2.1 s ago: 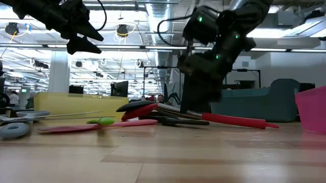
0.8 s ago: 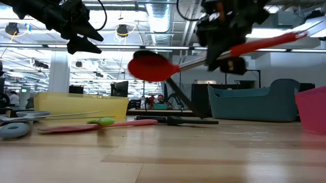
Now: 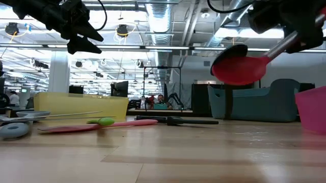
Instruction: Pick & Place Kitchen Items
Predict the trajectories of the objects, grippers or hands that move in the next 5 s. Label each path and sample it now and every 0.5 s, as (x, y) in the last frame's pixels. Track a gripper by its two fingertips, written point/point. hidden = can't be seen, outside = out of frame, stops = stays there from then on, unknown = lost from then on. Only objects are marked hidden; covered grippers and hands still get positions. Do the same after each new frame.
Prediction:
red spoon with steel shaft: (273, 53) (308, 52) (321, 55) hidden hidden hidden hidden hidden hidden hidden hidden
dark gray serving spoon: (229, 76) (261, 64) (279, 69) (258, 103) (246, 119) stops
robot's right gripper: (311, 39)/(311, 43) outside outside outside outside outside outside outside outside outside outside

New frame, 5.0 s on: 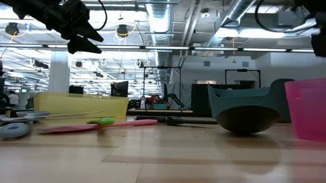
dark gray serving spoon: (246, 119) (245, 119) (245, 119) (245, 119) (245, 119) (245, 119) (247, 119) (283, 111) (266, 87) (261, 52) (299, 45)
pink plastic bin: (307, 110) (307, 110) (307, 110) (307, 110) (307, 110) (307, 110) (307, 110) (311, 110) (315, 110) stops
robot's right gripper: outside outside (233, 28)/(240, 42) (230, 99)/(243, 102) (219, 106)/(235, 109) (219, 110)/(236, 112) (214, 120)/(231, 125) (216, 125)/(221, 127) (200, 116)/(200, 116) (215, 62)/(215, 62) (268, 53)/(269, 53)

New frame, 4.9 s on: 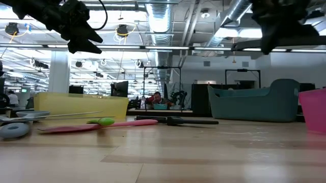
dark gray serving spoon: (298, 43) (303, 56) (307, 68) (308, 75) (308, 82) (310, 88) (313, 91) stops
robot's right gripper: (263, 52)/(263, 53) (291, 69)/(291, 69) (314, 82)/(315, 83) (309, 87)/(310, 89) (308, 83)/(312, 90) (306, 54)/(317, 71) (235, 19)/(240, 32) (191, 60)/(200, 68) (184, 101)/(194, 104) (182, 113)/(192, 115) (177, 115)/(188, 118)

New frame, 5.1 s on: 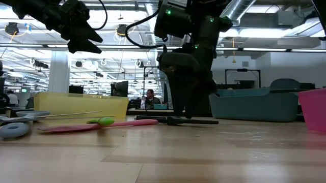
black knife sharpening rod: (176, 121) (176, 121) (176, 121) (175, 119) (170, 108) (164, 75) (154, 39) (148, 23) (143, 11) stops
robot's left gripper: (101, 52)/(102, 42) (101, 52)/(102, 42) (101, 52)/(102, 42) (101, 52)/(102, 43) (101, 52)/(102, 43) (102, 51)/(103, 41) (112, 25)/(110, 10) (123, 14)/outside (136, 9)/outside (140, 9)/outside (139, 7)/outside
robot's right gripper: (175, 115)/(186, 118) (181, 125)/(192, 126) (188, 136)/(198, 133) (190, 129)/(194, 128) (180, 113)/(185, 113) (173, 77)/(178, 80) (158, 40)/(164, 45) (146, 14)/(151, 22) (146, 13)/(151, 21) (144, 14)/(149, 22) (143, 12)/(148, 20)

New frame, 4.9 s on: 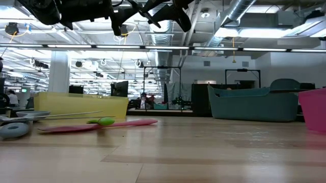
black knife sharpening rod: (141, 10) (141, 10) (141, 10) (137, 23) (127, 54) (97, 65) (88, 79) (82, 92) (84, 95) hidden hidden
robot's left gripper: (139, 8)/outside (139, 3)/outside (139, 4)/outside (138, 2)/outside (132, 43)/(132, 39) (106, 56)/(108, 55) (92, 77)/(94, 77) (89, 93)/(91, 94) (93, 96)/(95, 96) (97, 93)/(102, 95) (111, 38)/(108, 30)
robot's right gripper: (143, 12)/(148, 20) (144, 13)/(149, 21) (142, 10)/(150, 24) outside/(165, 4) outside/(184, 1) outside/(182, 16) (174, 4)/(182, 20) (174, 4)/(182, 20) (176, 6)/(183, 21) (177, 8)/(185, 23) (178, 9)/(186, 24)

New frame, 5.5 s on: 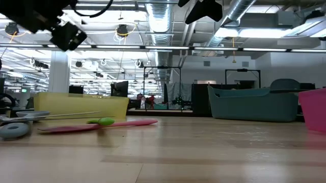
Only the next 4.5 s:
robot's left gripper: (65, 49)/(39, 34) (26, 80)/(2, 59) (18, 85)/outside (88, 67)/(74, 47) (84, 93)/(70, 75) (71, 105)/(55, 88) (74, 115)/(59, 99) (65, 121)/(47, 103) (63, 121)/(54, 113) (59, 118)/(59, 117)

